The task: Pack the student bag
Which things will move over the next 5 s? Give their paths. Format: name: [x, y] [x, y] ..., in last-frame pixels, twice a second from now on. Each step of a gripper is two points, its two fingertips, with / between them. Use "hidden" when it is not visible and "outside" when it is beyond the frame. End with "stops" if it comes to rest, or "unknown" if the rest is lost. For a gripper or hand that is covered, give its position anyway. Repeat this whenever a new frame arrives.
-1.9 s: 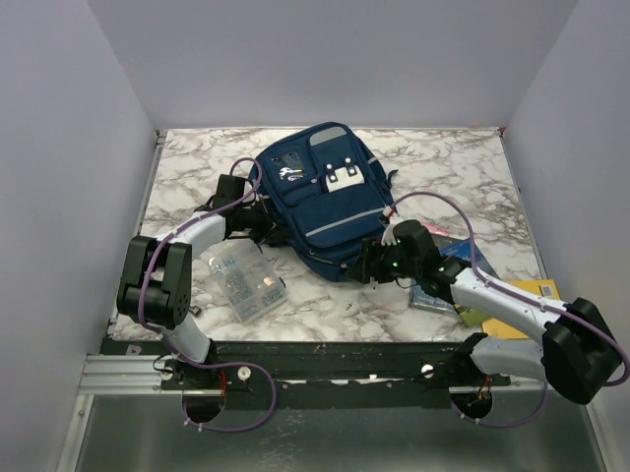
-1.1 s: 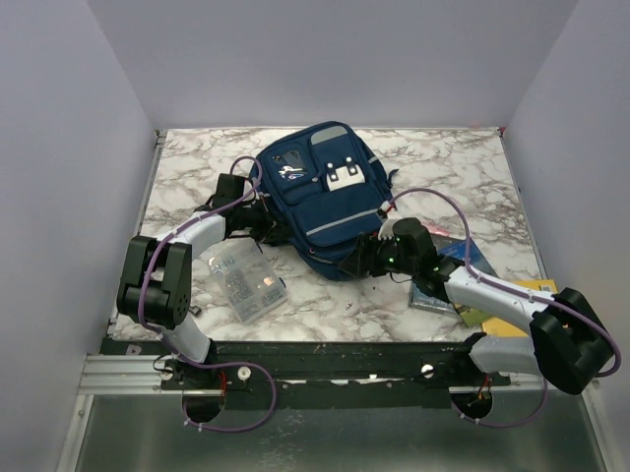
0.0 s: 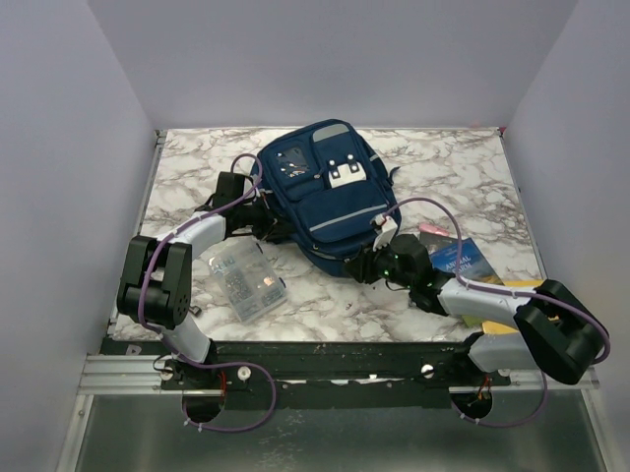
robot's left gripper: [295, 230]/[295, 230] [289, 227]/[294, 224] [329, 244]/[337, 254] [340, 253]/[344, 259] [347, 253]/[350, 257] [340, 237]/[340, 237] [314, 226]/[314, 226] [317, 222]/[317, 222] [320, 225]/[320, 225] [323, 228]/[323, 228] [325, 231]/[325, 231]
robot's right gripper: [344, 264]/[348, 263] [351, 264]/[351, 264] [355, 266]/[355, 266] [353, 266]/[353, 266] [354, 268]/[354, 268] [361, 250]/[361, 250] [397, 254]/[397, 254] [368, 257]/[373, 256] [363, 259]/[369, 259] [364, 236]/[373, 236] [359, 239]/[370, 239]

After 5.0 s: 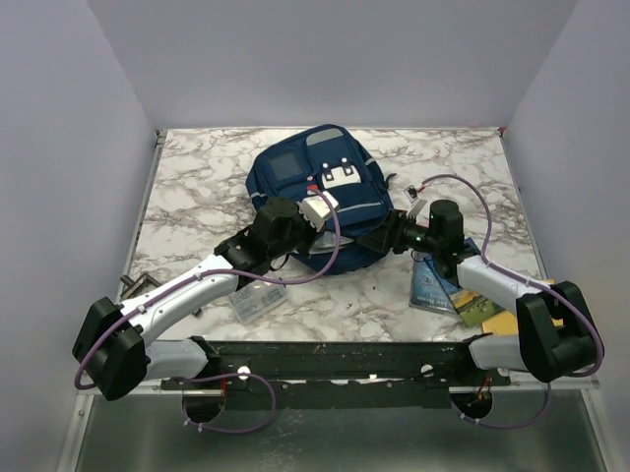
robot's left gripper: [326, 231]/[326, 231] [324, 232]/[324, 232] [324, 232]/[324, 232] [327, 235]/[327, 235] [328, 236]/[328, 236] [331, 230]/[335, 235] [346, 235]/[356, 248] [348, 249]/[352, 254] [331, 248]/[331, 248] [332, 238]/[332, 238] [335, 241]/[335, 241]
robot's right gripper: [359, 239]/[370, 239] [358, 245]/[364, 245] [360, 249]/[363, 248] [359, 254]/[362, 253] [354, 255]/[357, 253] [359, 250]/[359, 250] [357, 255]/[357, 255] [361, 255]/[361, 255] [371, 245]/[371, 245] [346, 250]/[352, 248] [335, 253]/[344, 248]

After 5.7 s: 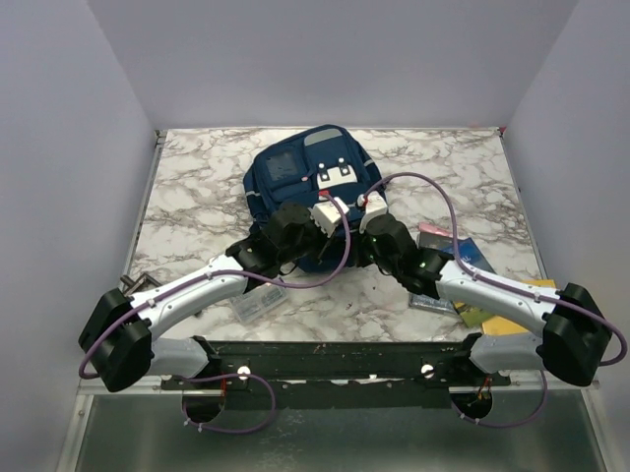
robot's left gripper: [335, 236]/[335, 236] [330, 228]/[330, 228] [312, 207]/[312, 207] [313, 208]/[313, 208] [344, 231]/[356, 251] [355, 241]/[355, 242] [349, 236]/[349, 236] [345, 241]/[345, 241] stops
robot's right gripper: [350, 243]/[350, 243] [369, 234]/[369, 234] [367, 245]/[367, 245] [387, 243]/[387, 243] [373, 240]/[373, 240] [368, 243]/[368, 243] [359, 241]/[363, 237] [357, 247]/[365, 243] [354, 241]/[360, 239] [353, 242]/[359, 241] [352, 238]/[352, 238]

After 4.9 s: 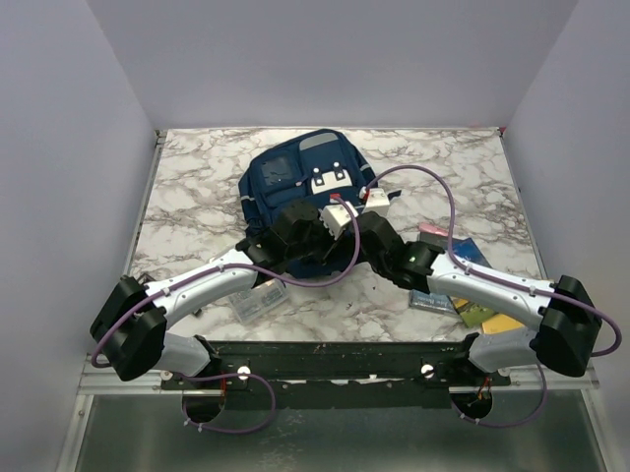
robot's left gripper: [343, 241]/[343, 241] [344, 232]/[344, 232] [340, 236]/[340, 236] [327, 234]/[327, 234] [330, 231]/[330, 231] [346, 232]/[346, 232] [351, 242]/[351, 242] [342, 237]/[342, 237] [344, 220]/[344, 220] [334, 224]/[354, 237] [346, 252]/[360, 266]
robot's right gripper: [351, 239]/[352, 239] [356, 233]/[356, 233] [367, 234]/[367, 234] [385, 219]/[385, 219] [382, 226]/[398, 224] [374, 256]/[387, 263] [358, 258]/[365, 266] [365, 273]/[366, 275] [360, 267]/[373, 276] [358, 255]/[370, 267] [365, 265]/[374, 275]

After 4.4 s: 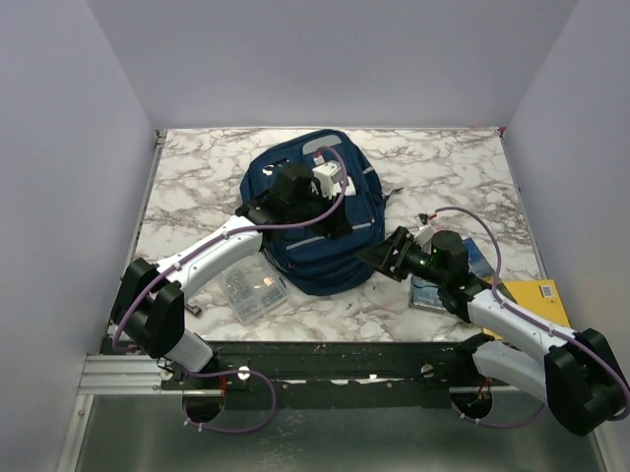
Animal Farm book: [466, 281] [466, 281] [466, 281] [466, 281] [466, 281] [466, 281] [466, 281] [466, 281] [463, 279] [446, 266] [445, 265]
robot's left gripper: [340, 224]/[353, 230] [347, 248]/[362, 263] [352, 251]/[360, 258] [358, 258]/[363, 263] [353, 236]/[353, 236] [343, 225]/[343, 225] [349, 228]/[357, 232] [353, 223]/[367, 232] [358, 226]/[375, 236] [386, 257]/[407, 259] [394, 257]/[412, 248]
robot's right gripper: [358, 254]/[369, 263] [363, 261]/[373, 273] [359, 276]/[370, 287] [360, 277]/[371, 288] [358, 276]/[363, 281] [363, 255]/[383, 264] [475, 235]/[489, 267] [531, 276]/[533, 312] [505, 272]/[511, 305] [479, 256]/[487, 284] [475, 254]/[484, 282]

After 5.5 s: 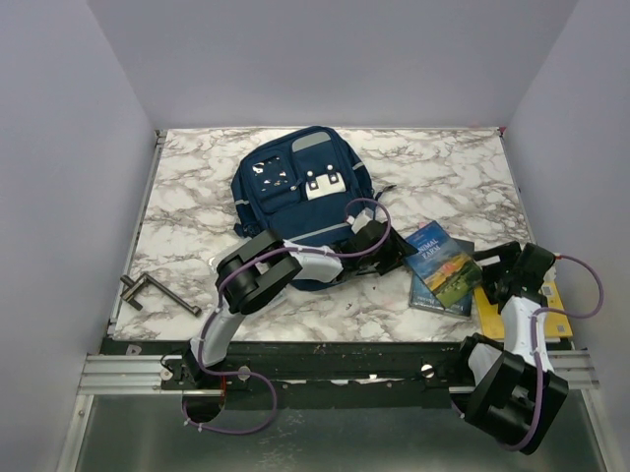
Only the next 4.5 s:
Animal Farm book: [444, 265] [443, 263] [413, 197] [353, 172] [361, 181] [369, 193] [402, 203] [441, 216] [439, 229] [430, 236]
robot's left gripper: [401, 262]/[415, 250] [413, 248]/[413, 248] [384, 179]/[384, 179] [322, 158]/[322, 158] [326, 175]/[326, 175] [331, 189]/[331, 185] [304, 223]/[318, 222] [313, 238]/[331, 248] [333, 248]/[346, 260] [339, 249]/[355, 262]
robot's right gripper: [474, 254]/[483, 283] [474, 256]/[484, 284] [440, 204]/[463, 224] [374, 214]/[382, 229] [371, 197]/[364, 211] [379, 206]/[379, 207] [408, 221]/[409, 222] [444, 231]/[445, 232] [438, 243]/[439, 244] [430, 248]/[431, 249]

